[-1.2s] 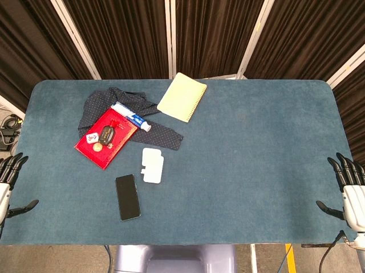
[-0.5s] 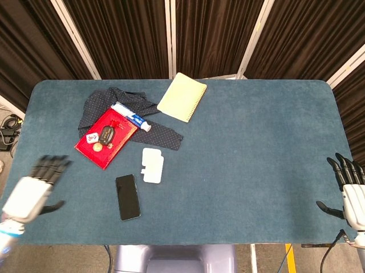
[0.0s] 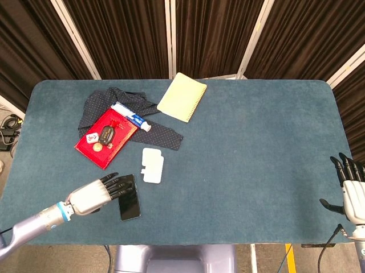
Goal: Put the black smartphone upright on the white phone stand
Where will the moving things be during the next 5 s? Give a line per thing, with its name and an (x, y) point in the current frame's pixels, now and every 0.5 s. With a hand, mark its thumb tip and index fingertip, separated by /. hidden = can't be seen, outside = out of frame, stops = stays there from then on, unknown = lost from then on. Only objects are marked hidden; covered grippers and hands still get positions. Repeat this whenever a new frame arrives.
black smartphone: (128, 197) (128, 197) (128, 197) (127, 198) (127, 199) (127, 199) (131, 175) (137, 155) (147, 151) (151, 151) (151, 152)
left robot hand: (103, 208)/(133, 189) (117, 204)/(141, 198) (120, 202)/(145, 197) (120, 200)/(145, 195) (119, 201)/(141, 198) (119, 202)/(141, 200) (123, 182)/(146, 182) (129, 165)/(151, 166) (138, 162)/(160, 165) (142, 163)/(164, 166) (142, 163)/(164, 167)
right robot hand: (320, 200)/(331, 157) (325, 198)/(338, 156) (327, 198)/(340, 156) (326, 199)/(339, 157) (326, 199)/(339, 158) (325, 200)/(336, 158) (325, 200)/(338, 158) (328, 199)/(342, 158) (330, 199)/(345, 158) (332, 199)/(348, 158) (332, 199)/(348, 158)

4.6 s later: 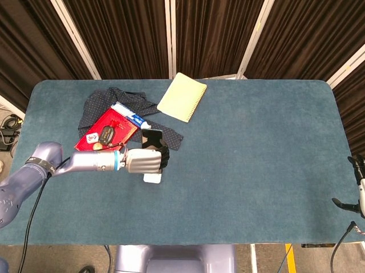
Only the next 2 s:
left robot hand: (143, 163)/(165, 166) (142, 164)/(164, 167) (141, 164)/(168, 164) (143, 164)/(173, 164) (125, 135)/(143, 121)

